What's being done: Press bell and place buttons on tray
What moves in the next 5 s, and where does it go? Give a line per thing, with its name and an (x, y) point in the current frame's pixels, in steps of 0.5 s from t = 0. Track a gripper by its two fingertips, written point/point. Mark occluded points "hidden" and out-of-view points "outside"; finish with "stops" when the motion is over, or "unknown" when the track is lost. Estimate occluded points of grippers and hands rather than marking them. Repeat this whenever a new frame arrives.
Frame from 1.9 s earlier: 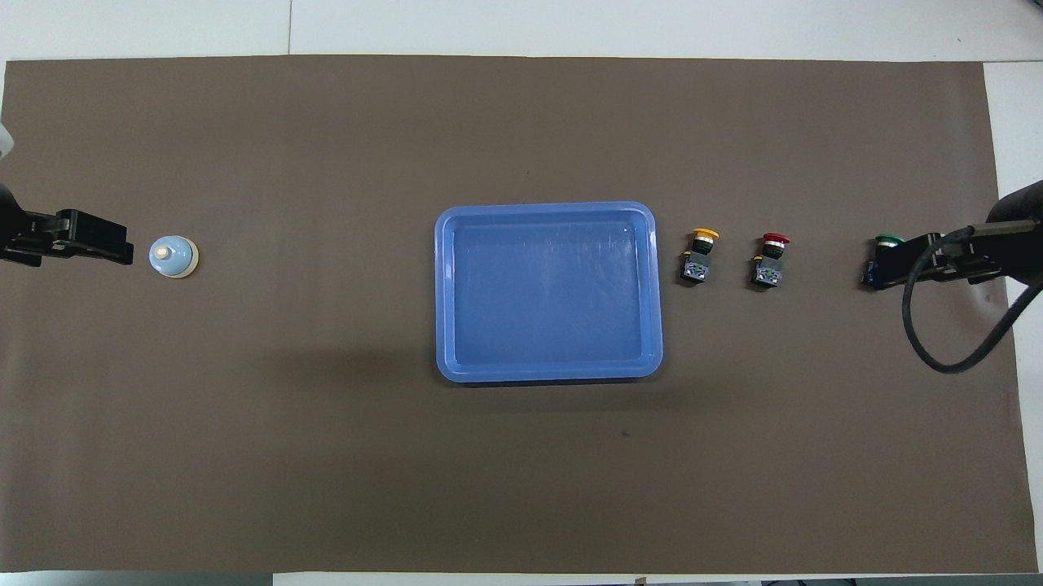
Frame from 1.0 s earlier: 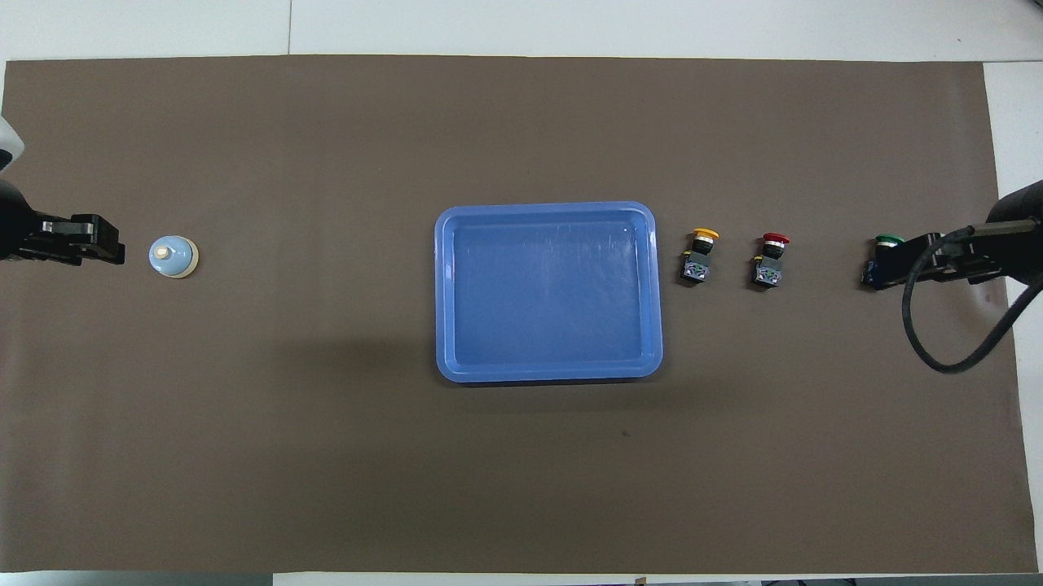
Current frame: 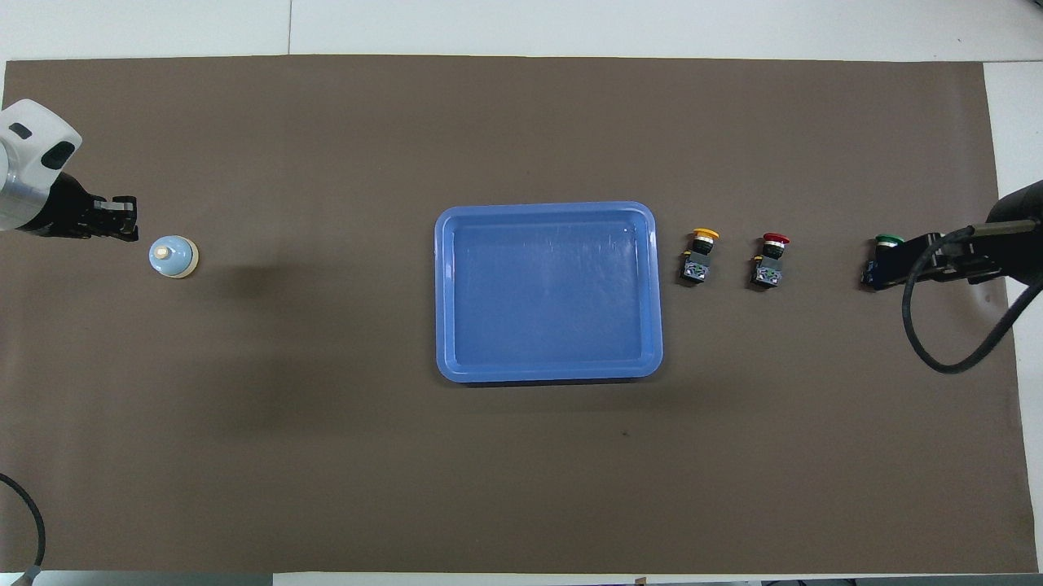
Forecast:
robot's left gripper: (129, 231)/(128, 231) (148, 246)/(148, 247) (163, 259)/(162, 259) (147, 233)/(106, 238) (125, 260)/(45, 270) (123, 275)/(42, 283) (118, 281)/(35, 289) (121, 281)/(37, 289) (123, 279)/(38, 287) (116, 278)/(30, 286) (110, 279)/(23, 287)
robot's right gripper: (970, 272)/(881, 278) (970, 272)/(881, 278) (970, 272)/(881, 278) (970, 272)/(881, 278) (974, 272)/(885, 277) (963, 275)/(875, 280) (805, 292)/(732, 294) (750, 263)/(690, 264) (733, 248)/(676, 247) (721, 254)/(673, 250) (710, 257)/(687, 256)

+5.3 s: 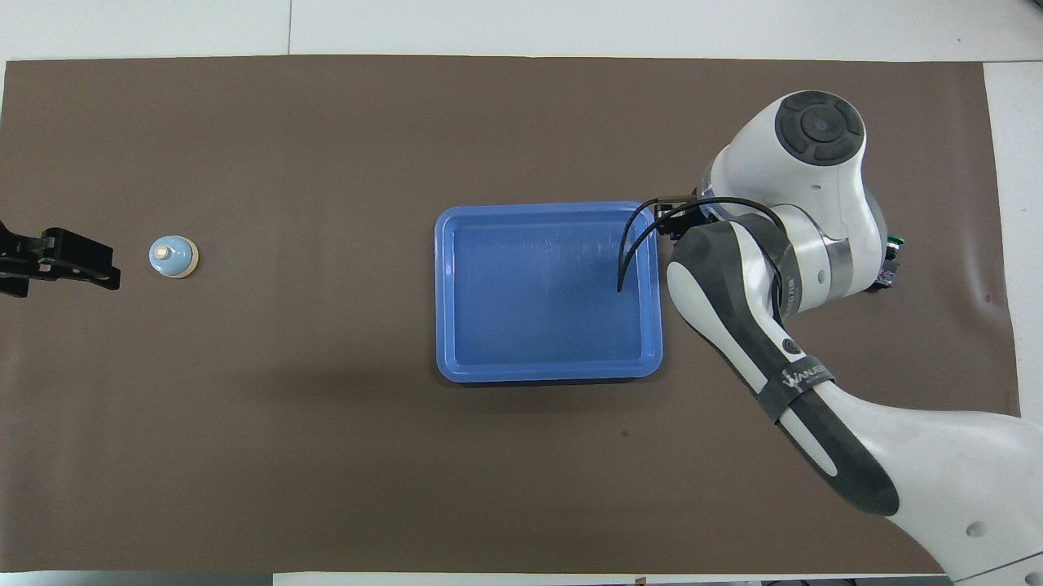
red-capped push button: hidden (769, 260) (769, 260) hidden hidden (769, 260) (769, 261) (769, 261) (746, 236) hidden hidden
robot's right gripper: (704, 232)/(678, 233) (617, 266)/(592, 268) (615, 289)/(592, 290) (659, 274)/(600, 270) (794, 240)/(730, 232) (814, 254)/(757, 246) (792, 270)/(748, 265) (778, 272)/(753, 269) (724, 238)/(696, 236) (587, 282)/(560, 280) (552, 284)/(527, 282)

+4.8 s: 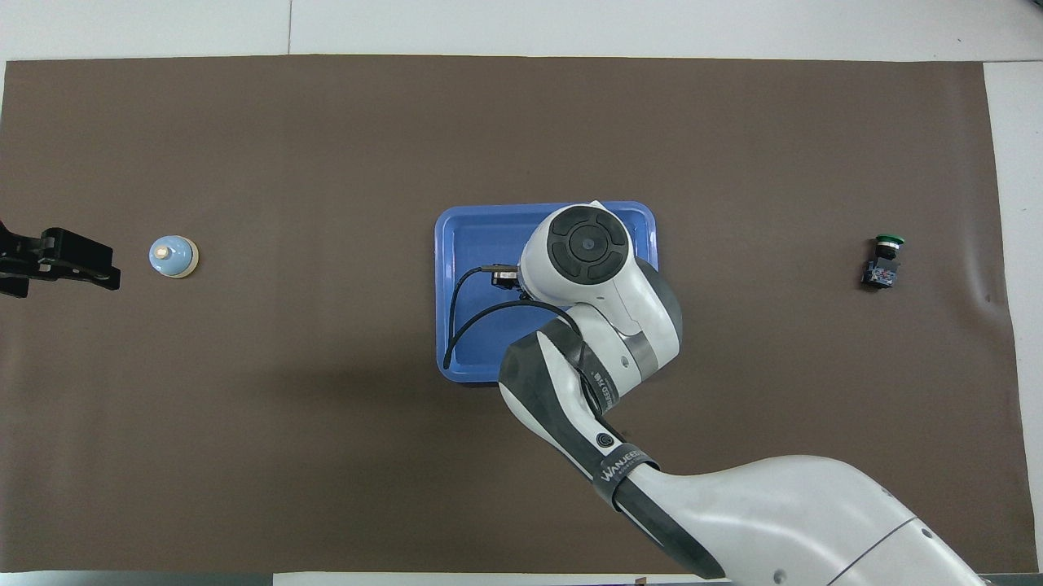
robot's right gripper: (550, 286)/(524, 284) (555, 285)/(531, 283) (566, 290)/(525, 284) (623, 262)/(565, 249) (763, 221)/(699, 218) (884, 224)/(822, 224) (917, 257)/(858, 256) (919, 260)/(860, 259) (922, 262)/(864, 259) (899, 268)/(850, 261) (887, 275)/(862, 271)

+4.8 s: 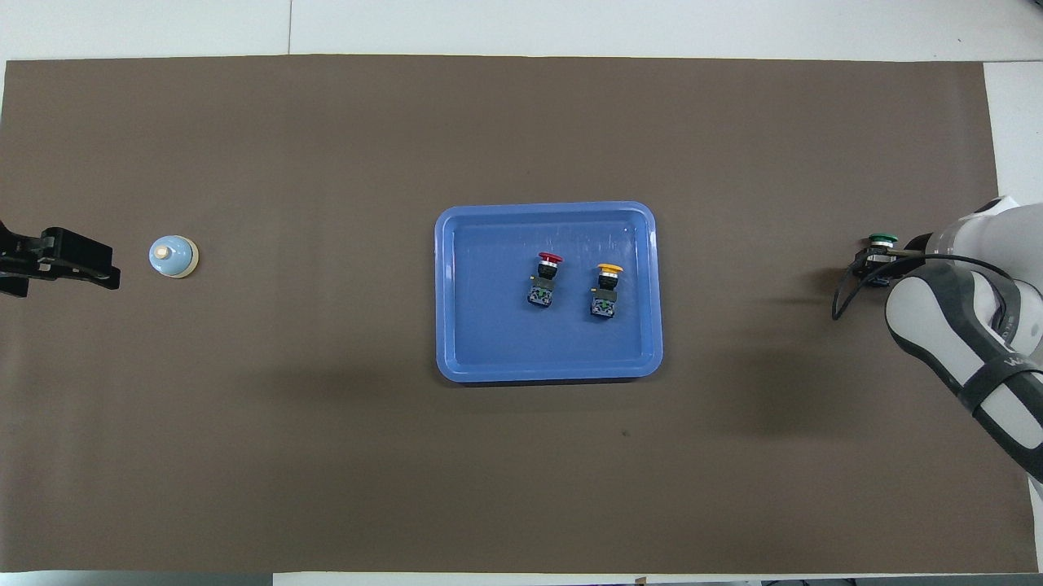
green-capped push button: (878, 260) (874, 231) hidden hidden hidden hidden hidden hidden (492, 272) stops
robot's right gripper: (886, 273)/(862, 270) (882, 240)/(855, 239) (724, 221)/(696, 221) (589, 270)/(561, 269) (508, 286)/(482, 284) (509, 279)/(483, 277) (513, 281)/(488, 280) (507, 281)/(482, 279) (528, 278)/(472, 267) (632, 226)/(569, 210) (779, 193)/(708, 196)

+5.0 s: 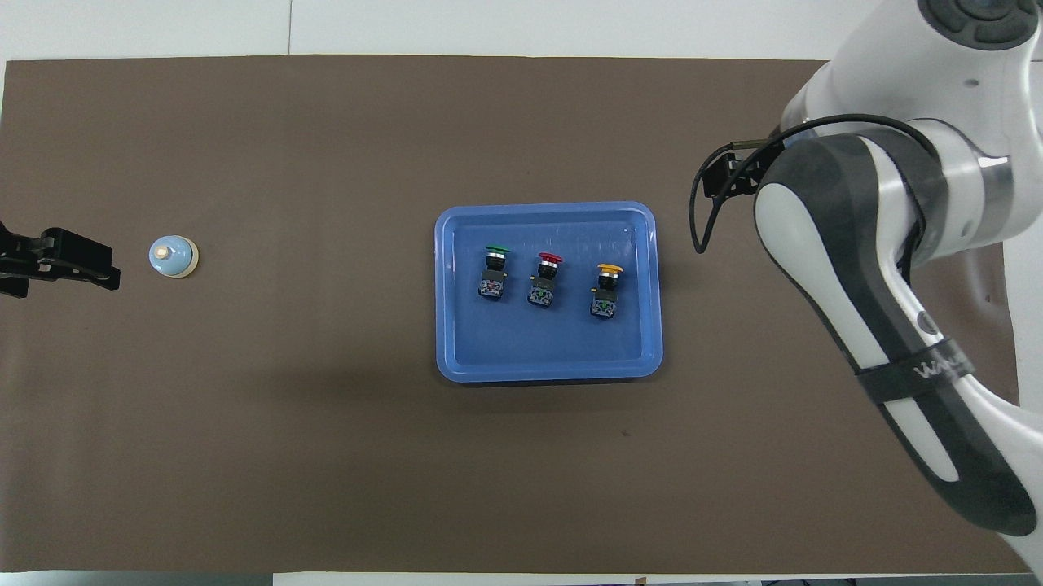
robot's left gripper: (108, 279)/(22, 287) (108, 279)/(22, 287) (98, 294)/(10, 304) (84, 273)/(37, 281) (101, 254)/(101, 254) (117, 238)/(117, 238) (147, 242)/(146, 242) (157, 245)/(157, 245) (162, 264)/(135, 266) (141, 291)/(64, 297) (115, 295)/(32, 303)
robot's right gripper: (788, 193)/(717, 197) (904, 218)/(822, 226) (957, 256)/(866, 264) (967, 259)/(875, 265) (973, 266)/(880, 273) stops

